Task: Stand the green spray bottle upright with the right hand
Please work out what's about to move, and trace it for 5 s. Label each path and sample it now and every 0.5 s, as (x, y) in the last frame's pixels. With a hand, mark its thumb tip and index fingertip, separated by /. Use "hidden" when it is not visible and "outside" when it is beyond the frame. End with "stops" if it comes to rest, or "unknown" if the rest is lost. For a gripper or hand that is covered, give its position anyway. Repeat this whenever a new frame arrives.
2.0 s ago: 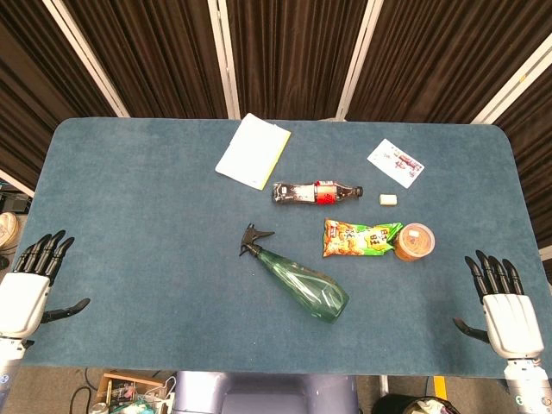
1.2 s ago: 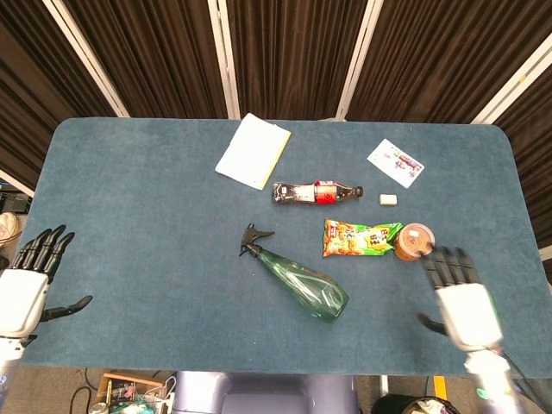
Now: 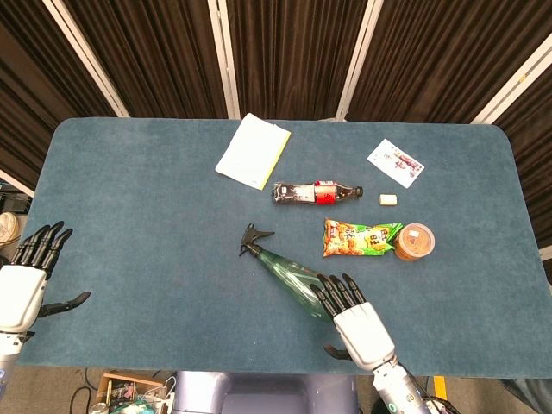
green spray bottle: (300, 279) (300, 279) (300, 279) (302, 274) (306, 262) (307, 260) (307, 260) (308, 258) (308, 257) stops
left hand: (90, 293)/(72, 229) (97, 292)/(85, 229) (97, 289)/(83, 227) (97, 286)/(84, 225) (98, 282)/(84, 222) (98, 285)/(84, 224) (89, 287)/(71, 224) (80, 287)/(61, 224) (76, 286)/(53, 222) stops
right hand: (324, 347)/(310, 285) (322, 335)/(314, 277) (320, 330)/(314, 273) (325, 316)/(320, 261) (334, 294)/(327, 241) (333, 317)/(317, 261) (315, 299)/(295, 252) (304, 281)/(286, 242) (297, 269)/(282, 233) (293, 262)/(283, 221) (292, 260)/(282, 220)

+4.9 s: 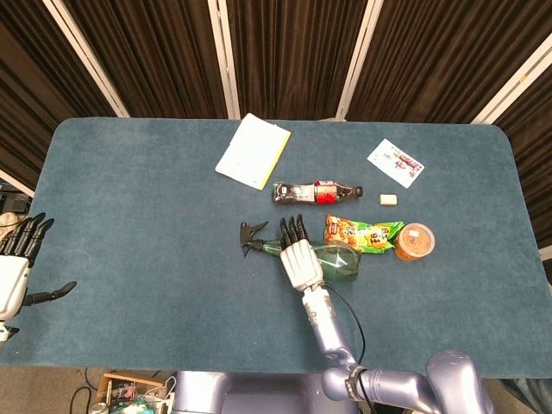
green spray bottle: (309, 254) (313, 252) (313, 252) (318, 248) (339, 260) (343, 272) (352, 282) (361, 290) (368, 293) stops
left hand: (76, 282)/(53, 219) (74, 287)/(50, 223) (74, 293)/(50, 228) (78, 300)/(56, 234) (81, 298)/(59, 233) (80, 298)/(57, 232) (82, 300)/(62, 235) (85, 302)/(67, 238) (88, 304)/(71, 239) stops
right hand: (292, 260)/(282, 220) (292, 262)/(281, 219) (293, 267)/(287, 213) (298, 264)/(315, 200) (325, 247)/(350, 189) (337, 248)/(348, 200) (343, 259)/(349, 213) (351, 267)/(356, 222) (361, 268)/(366, 226) (352, 290)/(373, 235) (348, 302)/(372, 243)

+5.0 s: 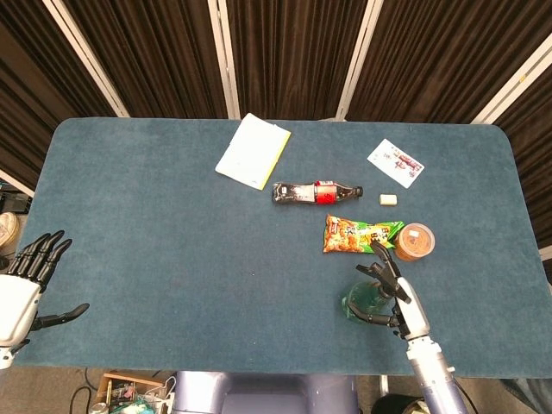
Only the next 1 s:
right hand: (348, 302)/(372, 243) (367, 323)/(386, 261) (417, 324)/(429, 264)

